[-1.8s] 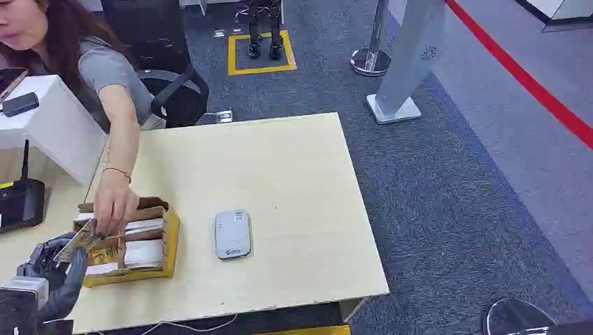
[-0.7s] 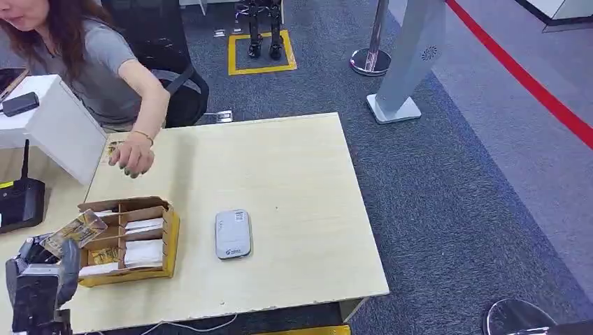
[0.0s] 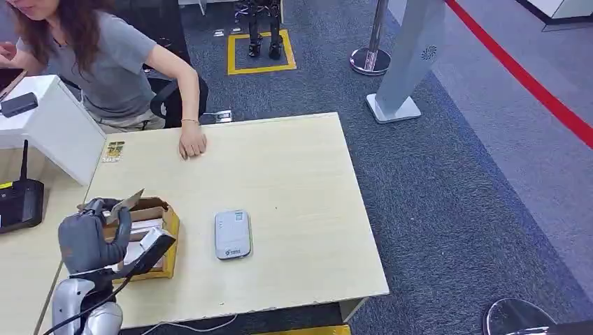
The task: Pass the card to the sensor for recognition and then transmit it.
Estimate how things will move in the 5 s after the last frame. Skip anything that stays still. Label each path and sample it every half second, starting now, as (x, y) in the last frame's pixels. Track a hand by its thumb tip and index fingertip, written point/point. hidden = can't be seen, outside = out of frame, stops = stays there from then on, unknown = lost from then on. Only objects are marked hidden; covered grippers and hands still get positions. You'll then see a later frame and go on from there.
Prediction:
yellow patterned card: (125, 204) (168, 218) (196, 225) (201, 220) (206, 215) (207, 213) (207, 216) (215, 220) (220, 224) (207, 223) (165, 197)
left robot hand: (123, 210)/(115, 203) (169, 220)/(160, 212) (195, 230)/(192, 220) (201, 226)/(199, 216) (207, 222)/(205, 212) (211, 218)/(209, 209) (213, 218)/(210, 209) (215, 225)/(213, 215) (222, 231)/(219, 221) (213, 226)/(210, 216) (168, 200)/(161, 192)
human hand on the right: (181, 151)/(185, 158) (181, 151)/(185, 158) (181, 151)/(185, 158) (181, 151)/(185, 158) (181, 151)/(185, 158) (181, 151)/(185, 158) (181, 151)/(185, 158) (181, 151)/(186, 158) (181, 151)/(186, 158) (181, 151)/(186, 158) (167, 138)/(174, 152)
human hand on the left: (7, 61)/(11, 57) (6, 67)/(17, 73) (3, 64)/(4, 68) (2, 65)/(3, 69) (1, 67)/(2, 70) (1, 68)/(2, 71) outside outside (4, 69)/(9, 78) stops

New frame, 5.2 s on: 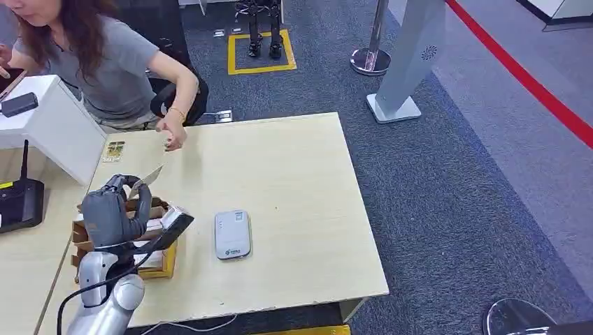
yellow patterned card: (145, 182) (109, 182) (73, 181) (69, 182) (81, 140) (156, 131) (167, 143) stops
left robot hand: (144, 188)/(134, 180) (104, 191)/(93, 184) (65, 194)/(51, 188) (63, 195)/(48, 189) (70, 195)/(31, 170) (106, 190)/(24, 159) (115, 178)/(36, 123) (146, 224)/(101, 163) (145, 261)/(111, 202) (115, 274)/(76, 217) (68, 281)/(31, 224)
human hand on the right: (158, 129)/(166, 148) (121, 149)/(126, 162) (84, 168)/(87, 176) (82, 168)/(85, 178) (95, 132)/(95, 137) (158, 128)/(163, 134) (168, 133)/(174, 140) stops

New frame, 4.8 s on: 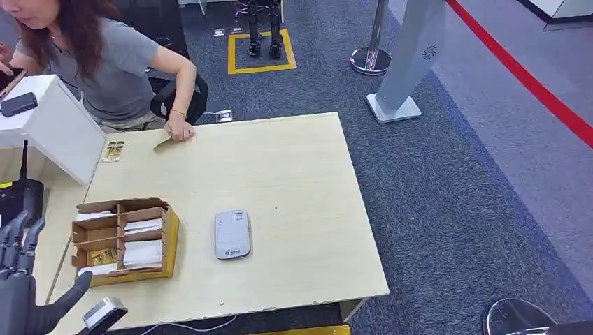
left robot hand: (88, 275)/(42, 220) (38, 291)/(16, 229) (60, 293)/(48, 231) (81, 294)/(75, 232) (96, 291)/(91, 231) (106, 289)/(105, 232) (115, 287)/(122, 234) (125, 286)/(133, 233) (129, 286)/(137, 232) stops

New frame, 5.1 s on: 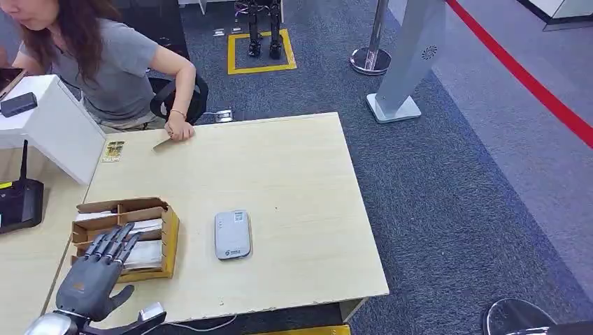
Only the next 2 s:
yellow patterned card: hidden (135, 266) (137, 264) (92, 178) (48, 93)
left robot hand: (132, 287)/(139, 234) (128, 271)/(130, 260) (131, 268)/(131, 257) (83, 184)/(79, 173) (35, 100)/(27, 88)
human hand on the right: (168, 132)/(173, 140) (168, 132)/(173, 140) (168, 132)/(173, 140) (145, 120)/(152, 135) (123, 108)/(130, 131)

